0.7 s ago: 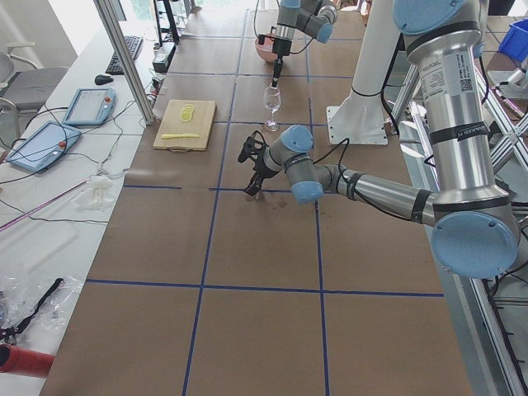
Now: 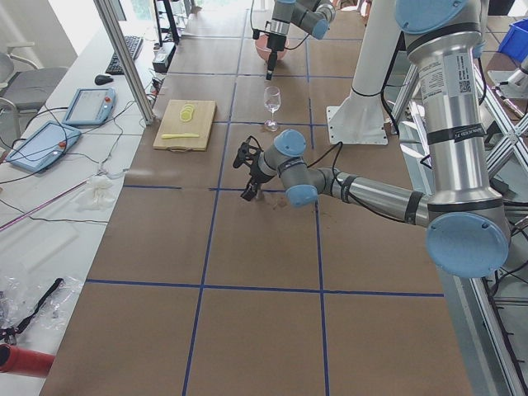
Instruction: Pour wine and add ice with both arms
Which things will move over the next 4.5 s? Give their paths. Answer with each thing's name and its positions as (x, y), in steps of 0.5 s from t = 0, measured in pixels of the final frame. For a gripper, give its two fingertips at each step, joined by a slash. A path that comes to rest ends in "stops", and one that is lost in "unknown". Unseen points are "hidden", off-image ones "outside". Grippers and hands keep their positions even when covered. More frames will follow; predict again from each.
robot's left gripper: (244, 196)/(252, 176) (218, 199)/(230, 181) (197, 213)/(210, 195) (194, 229)/(205, 210) (198, 247)/(210, 225) (205, 273)/(215, 245) (212, 285)/(220, 256) (216, 290)/(223, 260) stops
robot's right gripper: (270, 83)/(271, 80) (258, 69)/(259, 64) (250, 54)/(249, 47) (247, 41)/(244, 32) (248, 28)/(244, 21) (251, 16)/(248, 11) (255, 11)/(253, 5) (260, 6)/(259, 0) stops

